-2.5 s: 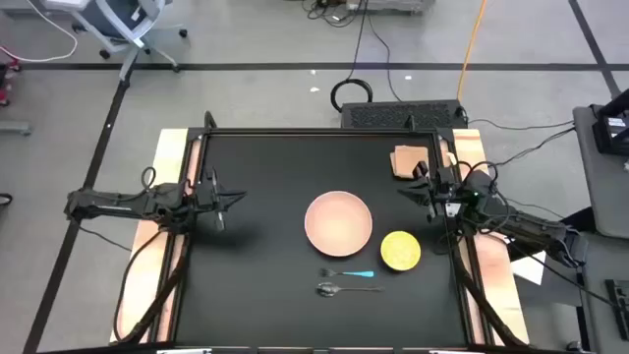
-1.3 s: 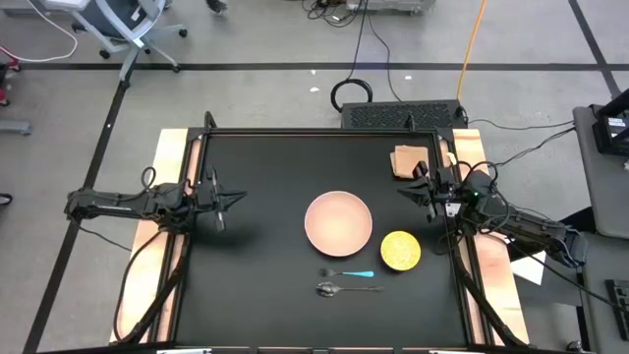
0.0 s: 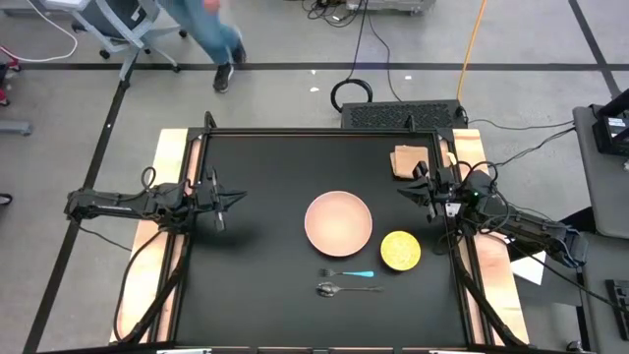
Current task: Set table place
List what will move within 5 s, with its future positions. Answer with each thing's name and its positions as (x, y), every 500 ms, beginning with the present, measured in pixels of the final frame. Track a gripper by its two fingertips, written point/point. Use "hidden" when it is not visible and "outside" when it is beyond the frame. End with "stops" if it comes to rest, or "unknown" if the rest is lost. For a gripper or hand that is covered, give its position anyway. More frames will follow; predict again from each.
left gripper: (247, 192)/(247, 194) (247, 192)/(247, 194) (247, 192)/(247, 194) (247, 192)/(247, 194) (247, 192)/(247, 194) (247, 193)/(247, 195) (242, 187)/(242, 190) (237, 180)/(237, 183) (247, 178)/(247, 181) (251, 180)/(251, 183) (253, 181)/(253, 184)
right gripper: (398, 190)/(398, 192) (398, 190)/(398, 192) (398, 190)/(398, 192) (398, 190)/(398, 192) (398, 190)/(398, 192) (398, 190)/(398, 192) (399, 188)/(399, 191) (391, 185)/(393, 195) (396, 189)/(397, 201) (401, 201)/(402, 218) (403, 208)/(406, 226)

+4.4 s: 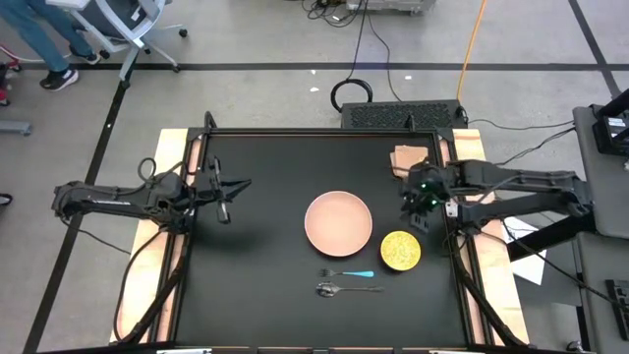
yellow patterned bowl: (400, 251) (400, 251) (400, 251) (400, 251) (400, 251) (400, 251) (400, 251) (400, 250) (396, 249) (382, 237) (368, 226)
right gripper: (401, 200)/(401, 216) (403, 206)/(406, 224) (401, 214)/(405, 233) (401, 217)/(405, 235) (401, 219)/(405, 238) (401, 221)/(405, 238) (402, 228)/(404, 235) (402, 229)/(403, 233) (398, 227)/(399, 231) (384, 215)/(385, 220) (370, 204)/(371, 208)

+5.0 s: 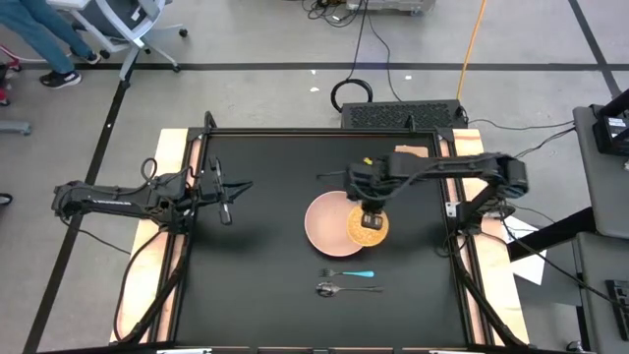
yellow patterned bowl: (368, 226) (350, 219) (346, 219) (340, 216) (338, 217) (338, 219) (337, 221) (338, 222) (339, 222) (338, 219) (338, 217)
right gripper: (370, 204)/(371, 208) (352, 197)/(353, 202) (348, 198)/(349, 203) (342, 195)/(343, 199) (341, 196)/(341, 200) (341, 199)/(341, 203) (340, 200)/(340, 204) (341, 201)/(341, 205) (342, 202)/(342, 206) (342, 195)/(341, 207) (343, 191)/(341, 207)

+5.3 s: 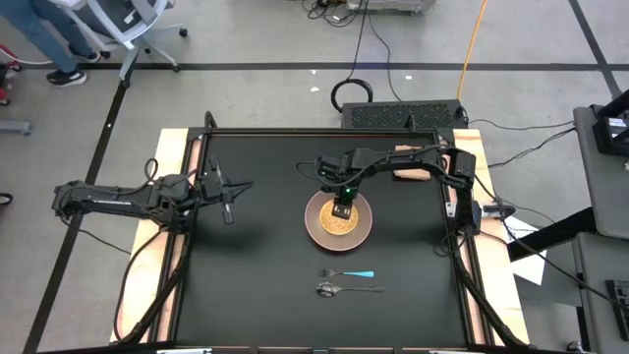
left gripper: (254, 181)/(254, 184) (254, 181)/(254, 184) (254, 181)/(254, 184) (254, 181)/(254, 184) (254, 182)/(254, 185) (254, 179)/(254, 182) (253, 176)/(253, 179) (253, 177)/(253, 180) (256, 179)/(256, 182) (268, 186)/(268, 189) (279, 195)/(279, 198)
right gripper: (343, 190)/(341, 207) (343, 187)/(341, 205) (344, 182)/(344, 199) (347, 182)/(348, 197) (350, 193)/(350, 201) (357, 200)/(357, 205) (365, 204)/(365, 207) (370, 203)/(370, 205) (374, 208)/(374, 211) stops

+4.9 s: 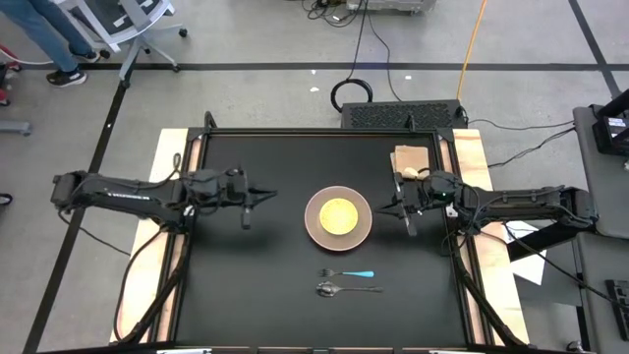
left gripper: (277, 192)/(277, 195) (288, 209)/(288, 212) (287, 204)/(287, 206) (286, 204)/(286, 206) (290, 196)/(290, 199) (298, 203)/(298, 206) (307, 207)/(307, 210) (325, 220)/(325, 225) (339, 237)/(337, 247) (340, 249)/(337, 263) (339, 256)/(336, 270)

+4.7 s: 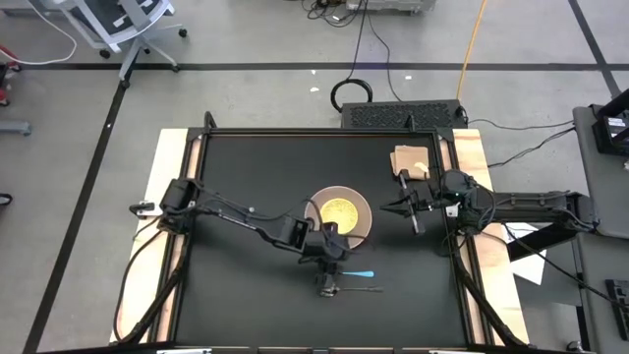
fork with blue handle: (347, 273) (347, 273) (347, 273) (347, 273) (347, 273) (347, 273) (346, 273) (345, 273) (334, 271) (309, 271) (294, 259)
left gripper: (340, 254)/(337, 267) (338, 258)/(335, 272) (336, 262)/(333, 276) (335, 265)/(332, 278) (335, 268)/(333, 277) (334, 271)/(333, 275) (333, 270)/(332, 274) (332, 270)/(331, 274) (321, 265)/(319, 269) (299, 260)/(296, 263) (288, 245)/(285, 248)

